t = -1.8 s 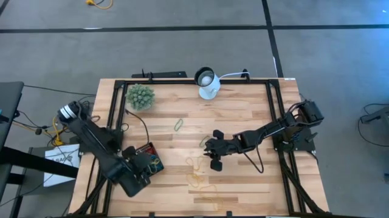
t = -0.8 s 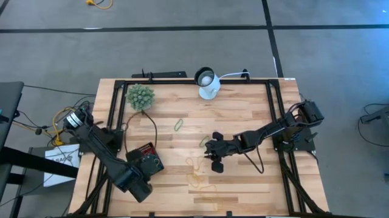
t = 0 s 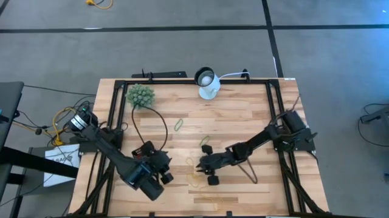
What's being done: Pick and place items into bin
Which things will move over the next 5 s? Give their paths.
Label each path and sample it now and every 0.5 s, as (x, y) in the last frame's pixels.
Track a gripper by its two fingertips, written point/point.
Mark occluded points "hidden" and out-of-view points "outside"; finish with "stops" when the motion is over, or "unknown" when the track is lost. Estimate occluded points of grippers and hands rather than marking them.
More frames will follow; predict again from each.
yellow rubber band: (194, 163) (194, 163) (193, 163) hidden hidden hidden hidden hidden hidden (154, 167) hidden
robot's left gripper: (168, 152)/(171, 157) (168, 150)/(171, 155) (168, 149)/(171, 154) (176, 150)/(179, 155) (176, 155)/(177, 161) (176, 155)/(177, 161) (176, 155)/(177, 160) (174, 158)/(174, 158) (154, 162)/(154, 162) (147, 163)/(147, 163) (151, 162)/(152, 165)
robot's right gripper: (197, 171)/(196, 168) (197, 170)/(197, 167) (190, 166)/(190, 166) (180, 160)/(180, 160) (179, 157)/(179, 157) (178, 159)/(178, 159) (177, 159)/(177, 159) (178, 160)/(178, 160) (192, 166)/(192, 162) stops

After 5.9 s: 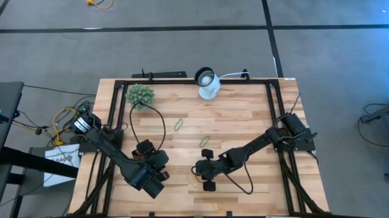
yellow rubber band: (195, 180) (195, 180) (189, 178) (183, 171) hidden hidden hidden hidden hidden hidden hidden
robot's left gripper: (161, 151)/(163, 155) (161, 151)/(163, 155) (167, 150)/(169, 155) (180, 157)/(182, 162) (177, 164)/(179, 170) (177, 161)/(179, 167) (177, 160)/(179, 165) (177, 163)/(177, 167) (172, 166)/(172, 166) (152, 168)/(152, 168) (149, 166)/(149, 166)
robot's right gripper: (197, 176)/(197, 172) (196, 178)/(196, 175) (190, 178)/(190, 178) (179, 167)/(179, 167) (178, 161)/(178, 161) (180, 162)/(180, 162) (177, 164)/(177, 164) (177, 164)/(177, 164) (183, 170)/(183, 170) (190, 174)/(190, 171) (190, 173)/(190, 168)

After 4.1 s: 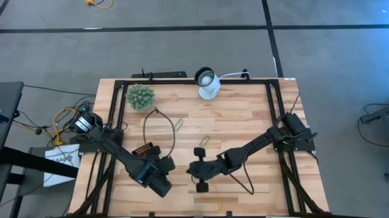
yellow rubber band: (210, 196) (210, 196) (210, 196) (210, 196) (210, 196) (210, 196) (210, 196) (210, 196) (203, 192) (195, 187) (192, 182)
robot's left gripper: (167, 166)/(167, 166) (152, 170)/(152, 170) (147, 165)/(147, 165) (150, 168)/(150, 168) (152, 170)/(152, 170) (152, 166)/(154, 171) (151, 165)/(153, 170) (154, 163)/(156, 168) (171, 162)/(173, 166) (185, 165)/(186, 170) (187, 166)/(188, 173)
robot's right gripper: (186, 172)/(186, 172) (189, 172)/(190, 168) (190, 173)/(190, 169) (191, 172)/(191, 168) (190, 170)/(191, 166) (206, 179)/(206, 175) (212, 188)/(212, 183) (212, 188)/(213, 184) (209, 186)/(209, 186) (191, 173)/(191, 173) (190, 171)/(190, 171)

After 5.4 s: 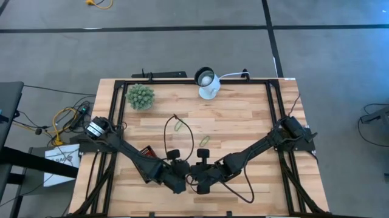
yellow rubber band: (191, 182) (172, 176) (156, 171) (157, 171) (157, 171) (155, 171) (151, 171) stops
robot's left gripper: (187, 166)/(188, 172) (170, 165)/(170, 165) (143, 163)/(143, 163) (144, 162)/(144, 162) (160, 170)/(160, 170) (154, 165)/(154, 165) (141, 159)/(141, 159) (151, 166)/(151, 167) (151, 163)/(154, 167) (157, 141)/(161, 144) (158, 135)/(162, 138)
robot's right gripper: (191, 170)/(191, 170) (196, 175)/(196, 172) (204, 172)/(204, 168) (205, 171)/(206, 167) (205, 171)/(206, 167) (204, 172)/(205, 168) (204, 172)/(205, 168) (204, 172)/(205, 168) (205, 170)/(206, 166) (203, 151)/(202, 147) (202, 148)/(201, 144)

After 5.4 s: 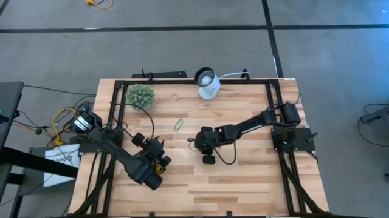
robot's left gripper: (159, 136)/(163, 140) (159, 137)/(163, 141) (151, 140)/(155, 143) (154, 135)/(158, 138) (150, 137)/(153, 140) (137, 138)/(137, 138) (138, 134)/(138, 134) (139, 138)/(139, 138) stops
robot's right gripper: (200, 152)/(200, 149) (194, 150)/(194, 150) (169, 156)/(169, 156) (155, 168)/(155, 168) (154, 171)/(154, 169) (152, 171)/(151, 169) (160, 164)/(160, 162) (162, 159)/(162, 159) (153, 168)/(153, 168) (165, 163)/(165, 163) (159, 169)/(159, 169)

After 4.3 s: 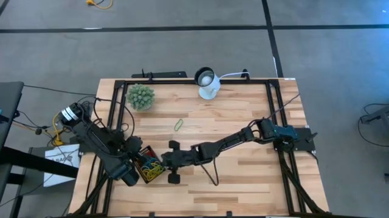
robot's left gripper: (140, 137)/(140, 137) (140, 138)/(140, 138) (140, 138)/(140, 138) (140, 138)/(140, 138) (140, 138)/(140, 138) (140, 138)/(140, 138) (140, 137)/(140, 137) (153, 141)/(153, 141) (154, 114)/(155, 115) (173, 118)/(177, 122) (177, 123)/(181, 126)
robot's right gripper: (160, 166)/(160, 165) (163, 165)/(163, 165) (168, 161)/(168, 161) (163, 164)/(163, 164) (167, 162)/(167, 162) (160, 167)/(160, 167) (161, 165)/(161, 165) (173, 141)/(173, 141) (220, 126)/(220, 126) (225, 142)/(225, 142) (227, 141)/(227, 141)

